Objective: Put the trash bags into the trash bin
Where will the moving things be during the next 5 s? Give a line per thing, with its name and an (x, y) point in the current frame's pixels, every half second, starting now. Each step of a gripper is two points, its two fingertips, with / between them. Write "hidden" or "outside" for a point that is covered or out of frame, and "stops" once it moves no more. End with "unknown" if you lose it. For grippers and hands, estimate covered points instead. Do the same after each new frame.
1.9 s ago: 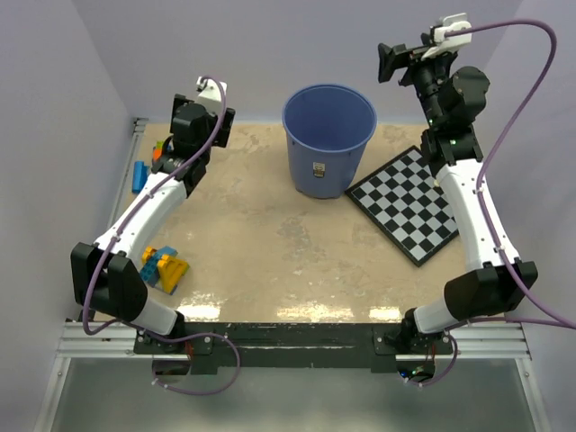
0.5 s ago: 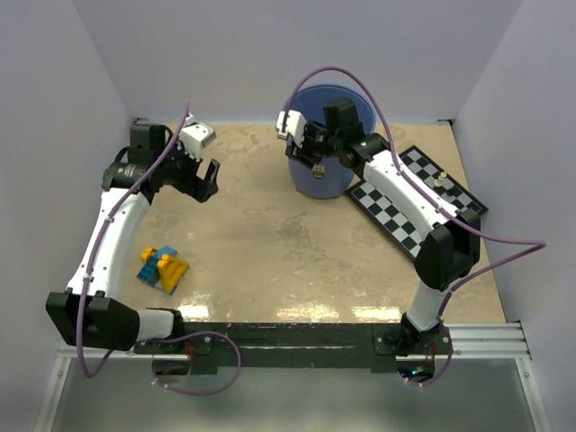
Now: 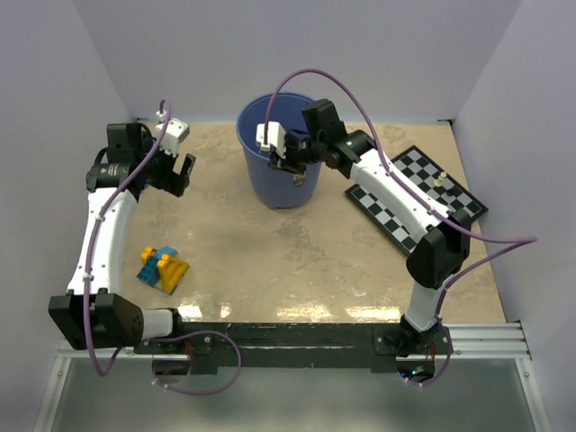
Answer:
blue trash bin: (283, 148) (289, 155) (302, 178) (304, 179) (307, 180) (307, 180) (303, 162) (300, 150) stops
blue trash bag roll: (140, 176) (140, 176) (140, 176) (140, 176) (143, 177) (188, 143) (230, 188) (261, 226) (274, 238) (283, 247) (286, 249)
robot's left gripper: (157, 167)/(187, 182) (111, 174)/(142, 179) (116, 170)/(141, 174) (128, 178)/(145, 180) (139, 179)/(143, 179) (173, 138)/(177, 139) (227, 212)/(229, 212) (258, 230)/(261, 229) (274, 249)/(276, 248) (286, 250)/(288, 249) (286, 251)/(288, 250)
robot's right gripper: (273, 166)/(273, 163) (282, 174)/(281, 171) (300, 204)/(299, 200) (297, 199)/(296, 167) (298, 183)/(303, 151) (321, 203)/(324, 171) (304, 193)/(305, 178) (303, 181)/(319, 149) (303, 217)/(322, 202) (296, 246)/(310, 241) (294, 248)/(305, 248)

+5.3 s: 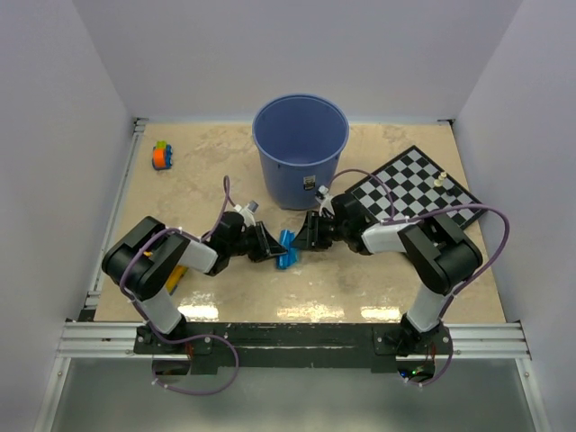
blue trash bag roll: (287, 249) (290, 247) (293, 243) (303, 232) (314, 218) (323, 206) (330, 194) (336, 191) (343, 191) (347, 184) (347, 182)
robot's left gripper: (283, 252)/(286, 251) (279, 251)/(291, 246) (280, 245)/(291, 241) (281, 241)/(291, 238) (283, 235)/(293, 231) (287, 230)/(296, 227) (287, 230)/(296, 227) (288, 229)/(297, 225) (293, 224)/(301, 221) stops
robot's right gripper: (291, 245)/(299, 245) (290, 248)/(290, 248) (298, 232)/(298, 232) (317, 217)/(317, 217) (333, 189)/(333, 189) (348, 168)/(348, 168) (362, 148)/(362, 148) (375, 139)/(375, 139) (381, 149)/(381, 149) (390, 126)/(390, 126) (392, 117)/(392, 117)

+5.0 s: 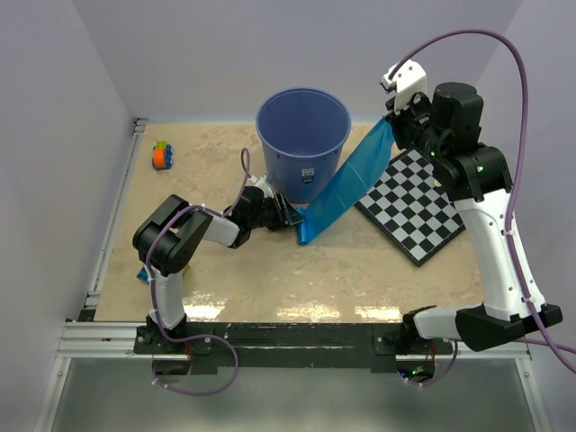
blue trash bin: (303, 143) (303, 143) (303, 143) (311, 139) (317, 137) (317, 137) (317, 137) (317, 137) (317, 136) (321, 134) (321, 134)
blue trash bag roll: (347, 182) (348, 178) (349, 177) (354, 182) (361, 190) (364, 201) (364, 207) (367, 198) (369, 190) (369, 200) (343, 228)
robot's left gripper: (294, 223)/(303, 220) (294, 222)/(303, 219) (293, 223)/(302, 220) (300, 218)/(307, 216) (297, 219)/(309, 218) (298, 219)/(309, 218) (298, 219)/(310, 218) (300, 218)/(315, 218) (303, 218)/(313, 217) (312, 217)/(317, 217) (288, 229)/(290, 230)
robot's right gripper: (392, 117)/(392, 117) (395, 112)/(395, 112) (397, 108)/(397, 108) (399, 116)/(399, 116) (416, 119)/(416, 119) (426, 142)/(426, 142) (439, 146)/(439, 146) (443, 115)/(443, 115) (438, 114)/(438, 114) (436, 126)/(436, 126) (395, 179)/(421, 165)

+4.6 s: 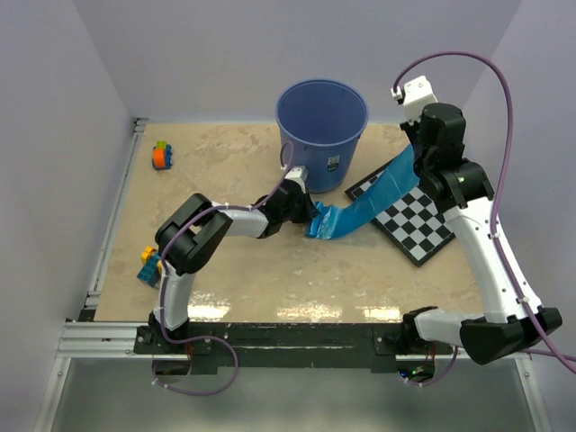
blue trash bag roll: (369, 201) (337, 235) (310, 229) (292, 230) (287, 234) (285, 234) (284, 233) (284, 233) (285, 233) (286, 232) (281, 215)
robot's left gripper: (313, 217)/(315, 217) (282, 222)/(283, 223) (276, 153)/(277, 155) (261, 158)/(262, 160) (259, 154)/(260, 156) (258, 152)/(258, 154) (257, 149)/(258, 152) (256, 151)/(257, 157) (250, 150)/(252, 161) (252, 152)/(253, 157) (232, 145)/(235, 149)
robot's right gripper: (437, 128)/(437, 128) (379, 189)/(409, 170) (317, 151)/(337, 121) (276, 168)/(279, 136) (272, 165)/(272, 142) (266, 156)/(266, 140) (265, 153)/(265, 146) (265, 157)/(265, 150) (266, 156)/(265, 150) (266, 155)/(266, 149) (265, 147)/(270, 122)

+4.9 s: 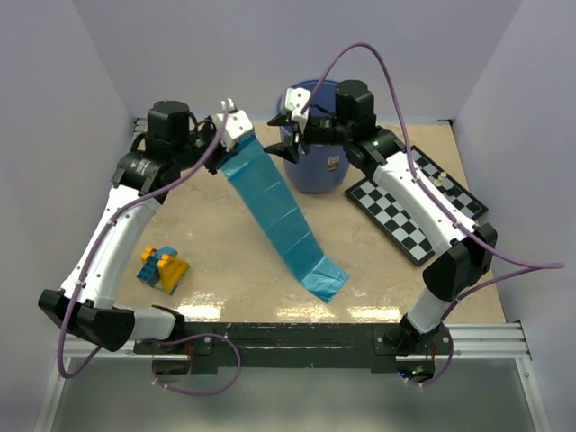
blue trash bag roll: (281, 216) (279, 209) (277, 206) (275, 208) (275, 209) (275, 209) (274, 209) (273, 208) (272, 201) (270, 193) (260, 186)
robot's left gripper: (236, 146)/(239, 150) (234, 148)/(237, 152) (233, 144)/(235, 148) (234, 153)/(236, 157) (236, 154)/(238, 158) (237, 150)/(242, 162) (238, 152)/(241, 163) (234, 153)/(238, 164) (235, 156)/(236, 161) (238, 134)/(241, 139) (238, 131)/(241, 136)
robot's right gripper: (264, 149)/(268, 125) (261, 159)/(265, 133) (250, 164)/(247, 147) (250, 157)/(245, 141) (242, 147)/(242, 144) (240, 147)/(240, 146) (238, 147)/(237, 145) (237, 147)/(237, 145) (237, 147)/(237, 145) (252, 146)/(251, 127) (241, 161)/(234, 141)

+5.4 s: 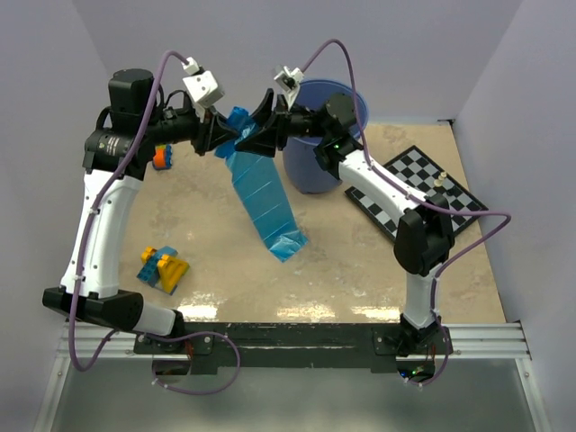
blue trash bag roll: (259, 184) (261, 179) (261, 177) (258, 171) (251, 161) (243, 153) (232, 149) (221, 145) (218, 142) (220, 143) (223, 145)
robot's left gripper: (236, 127)/(239, 132) (233, 126)/(236, 131) (231, 124)/(234, 129) (232, 122)/(235, 125) (229, 102)/(233, 105) (232, 94)/(236, 97) (200, 99)/(205, 103) (188, 91)/(193, 97) (189, 95)/(194, 100) stops
robot's right gripper: (235, 147)/(232, 134) (231, 140)/(231, 140) (238, 138)/(238, 138) (231, 137)/(231, 137) (226, 118)/(226, 118) (228, 114)/(228, 114) (243, 93)/(247, 54) (204, 124)/(208, 98) (198, 118)/(198, 100) (195, 112)/(195, 106) (195, 108)/(195, 108)

